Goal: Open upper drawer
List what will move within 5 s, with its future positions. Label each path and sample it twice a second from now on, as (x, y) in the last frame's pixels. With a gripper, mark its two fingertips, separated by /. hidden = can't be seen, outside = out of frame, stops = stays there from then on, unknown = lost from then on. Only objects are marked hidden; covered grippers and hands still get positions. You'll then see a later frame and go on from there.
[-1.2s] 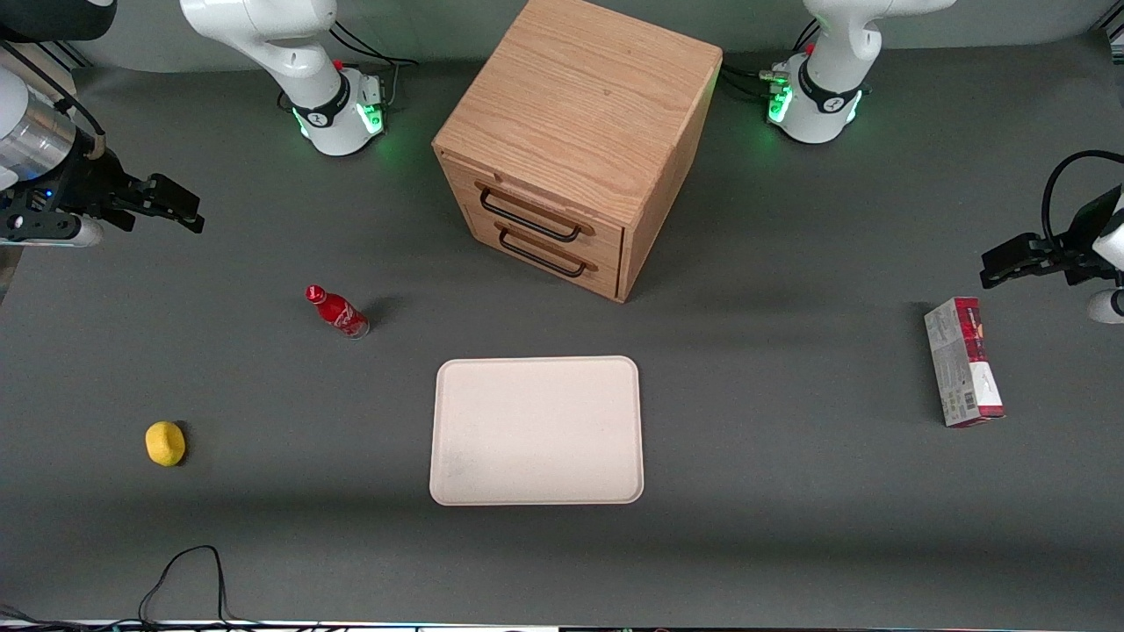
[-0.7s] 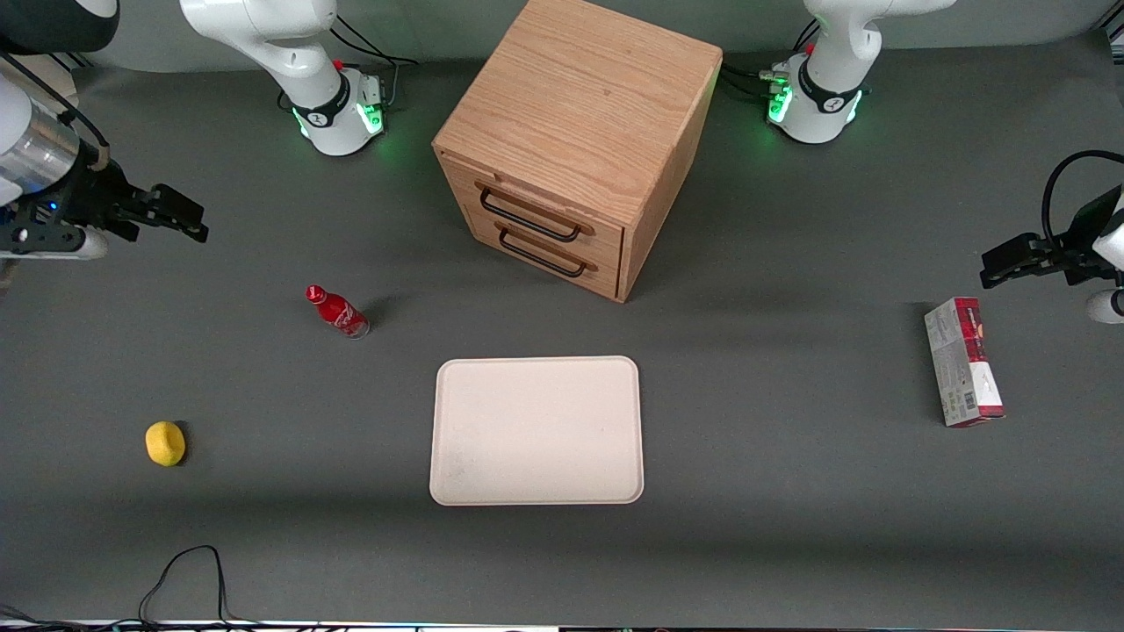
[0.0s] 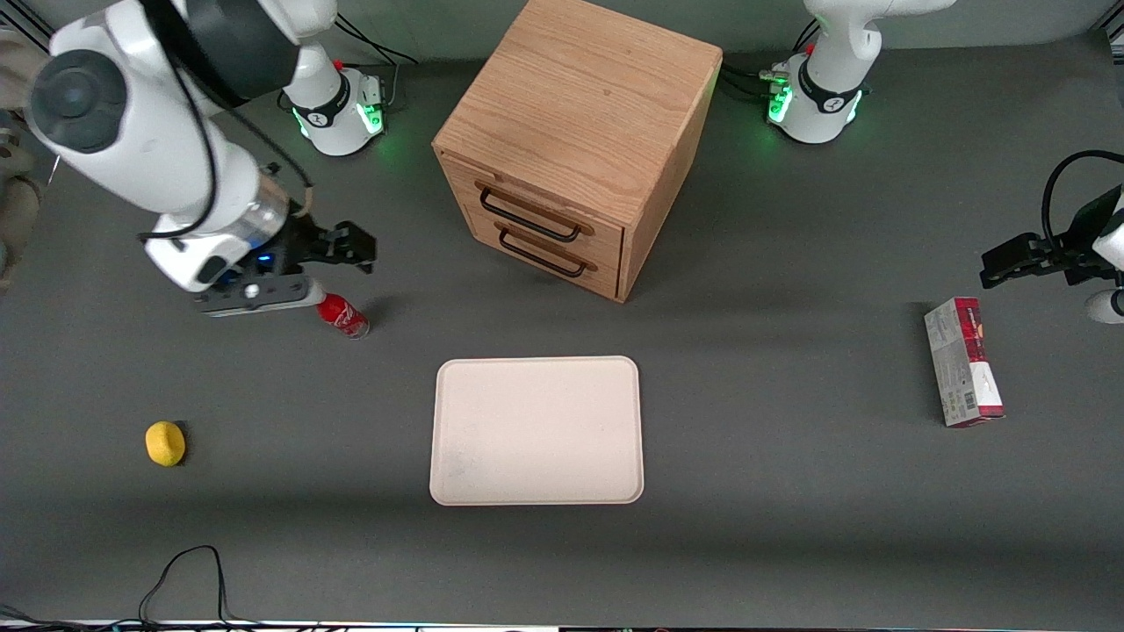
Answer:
wooden upper drawer with black handle: (571, 140) (571, 140) (571, 140) (571, 140) (571, 140) (571, 140) (560, 160) (544, 190) (523, 230) (511, 252) (502, 267)
gripper: (306, 275)/(370, 266) (421, 250)/(472, 211) (470, 235)/(507, 186) (485, 249)/(515, 200) (494, 256)/(522, 208) (501, 263)/(529, 216) (495, 278)/(521, 231) (464, 318)/(492, 270) (431, 367)/(462, 320) (411, 382)/(444, 334) (392, 395)/(427, 347)

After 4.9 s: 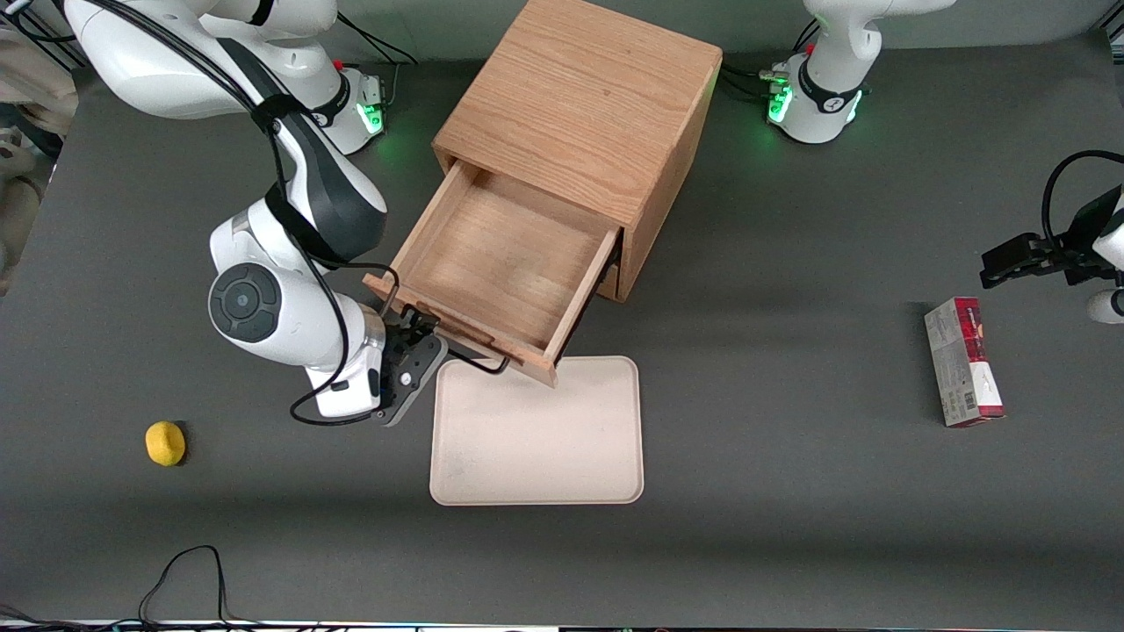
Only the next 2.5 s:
gripper: (400, 390)/(434, 342) (314, 436)/(363, 387) (224, 388)/(282, 354) (142, 302)/(205, 289) (133, 229)/(195, 229) (127, 230)/(191, 232)

